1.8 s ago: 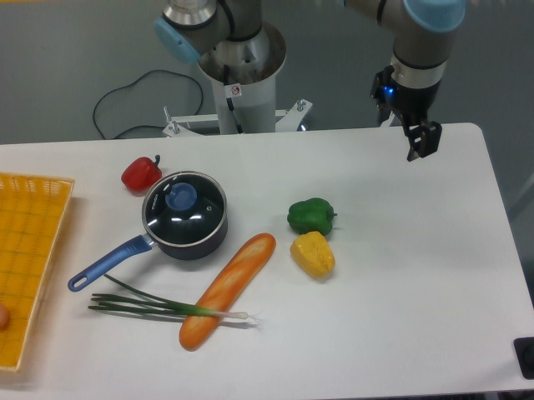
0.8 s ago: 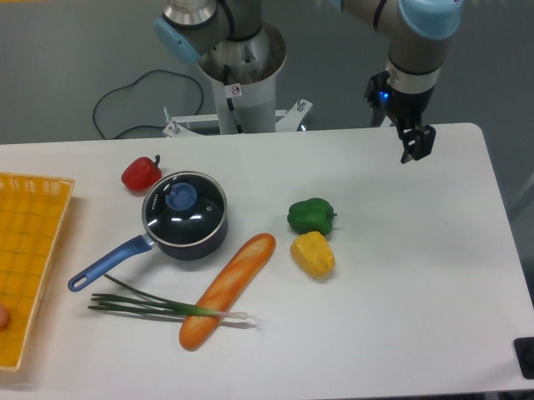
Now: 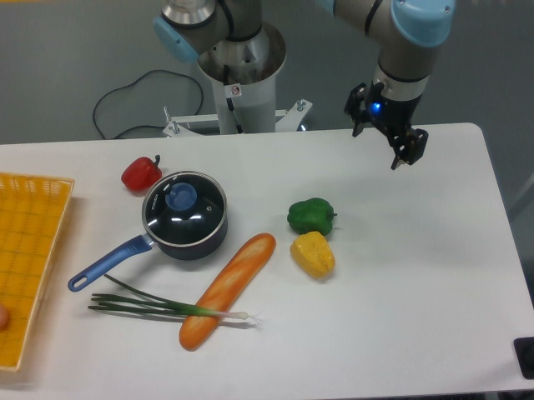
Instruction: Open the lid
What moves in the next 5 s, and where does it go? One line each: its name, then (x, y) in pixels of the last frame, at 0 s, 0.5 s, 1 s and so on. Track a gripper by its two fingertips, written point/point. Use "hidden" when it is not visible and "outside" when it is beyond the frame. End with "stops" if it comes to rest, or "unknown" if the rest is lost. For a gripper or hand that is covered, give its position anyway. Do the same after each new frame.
gripper: (396, 165)/(359, 135) (388, 171)/(350, 142) (371, 185)/(333, 157) (335, 196)/(295, 170) (294, 197)/(251, 178) (258, 207)/(216, 189) (219, 211)/(180, 191) (192, 214)/(156, 191) (190, 212)/(155, 189) (192, 210)/(159, 185) (193, 208)/(159, 183)

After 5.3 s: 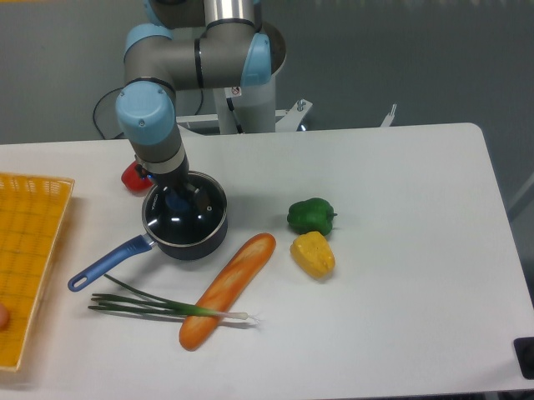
gripper: (195, 207)/(162, 183) (197, 208)/(162, 185) (195, 207)/(160, 184) (194, 207)/(159, 185) (194, 207)/(159, 185) (194, 207)/(160, 184) (194, 207)/(159, 184) (196, 207)/(161, 184) (192, 207)/(165, 189) (190, 209)/(167, 193) (189, 209)/(168, 195)

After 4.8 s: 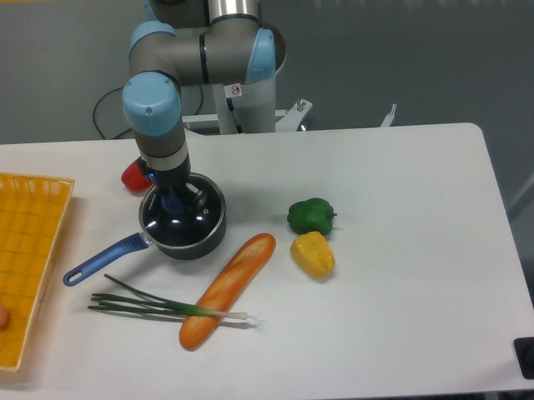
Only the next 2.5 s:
glass lid with blue knob: (182, 211) (182, 213) (193, 219) (232, 221) (277, 219) (305, 213)
gripper: (189, 209)/(167, 194) (189, 211)/(168, 197) (198, 219)/(176, 205) (241, 219)/(221, 203) (286, 216)/(266, 200) (313, 211)/(293, 194)

